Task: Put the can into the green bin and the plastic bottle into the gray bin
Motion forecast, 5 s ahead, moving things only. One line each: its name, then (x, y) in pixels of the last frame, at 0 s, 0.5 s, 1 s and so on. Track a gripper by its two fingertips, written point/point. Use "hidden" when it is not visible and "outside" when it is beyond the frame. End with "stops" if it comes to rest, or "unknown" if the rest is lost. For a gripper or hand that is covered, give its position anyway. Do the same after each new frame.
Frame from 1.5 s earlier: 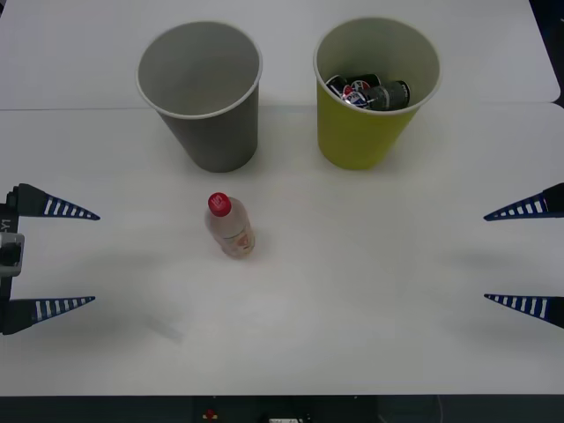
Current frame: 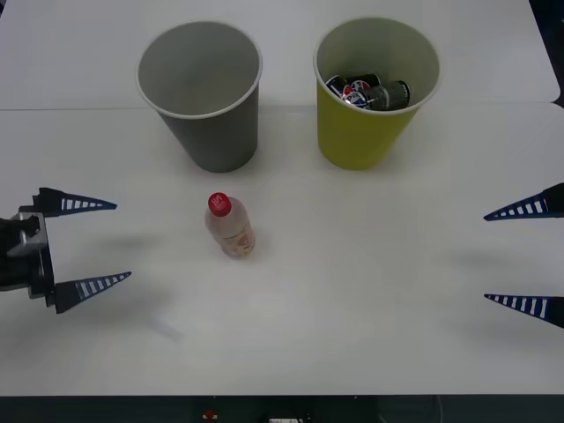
plastic bottle with red cap: (230, 226) (230, 226) (230, 226) (230, 226) (231, 226) (232, 224) (231, 220) (204, 206) (170, 187) (149, 143) (129, 97)
robot's left gripper: (126, 273)/(112, 211) (149, 270)/(135, 211) (179, 260)/(165, 204) (220, 253)/(203, 200) (247, 253)/(229, 201) (252, 241)/(241, 209) (247, 227)/(242, 215) (220, 219)/(215, 207) (190, 203)/(183, 191) (146, 178)/(137, 169) (120, 135)/(109, 126)

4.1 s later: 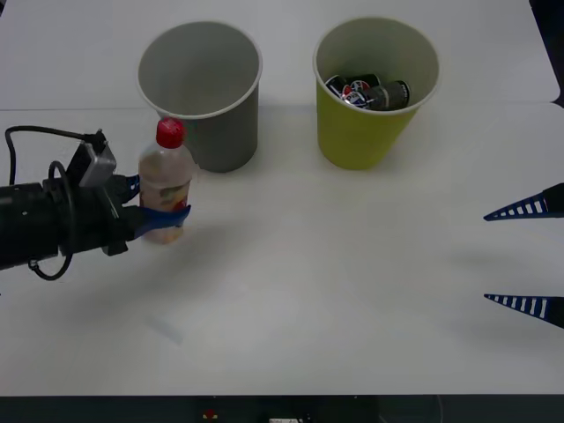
plastic bottle with red cap: (166, 184) (146, 137) (127, 90) (117, 38) (156, 20) (186, 21) (212, 92) (214, 91) (210, 96) (206, 87) (210, 99)
robot's left gripper: (184, 200)/(177, 189) (141, 174)/(131, 165) (119, 127)/(108, 117) (132, 59)/(121, 50) (167, 35)/(156, 27) (193, 30)/(182, 21) (214, 45)/(175, 10) (194, 64)/(156, 21) (145, 110)/(119, 58) (119, 176)/(102, 117) (104, 221)/(95, 157)

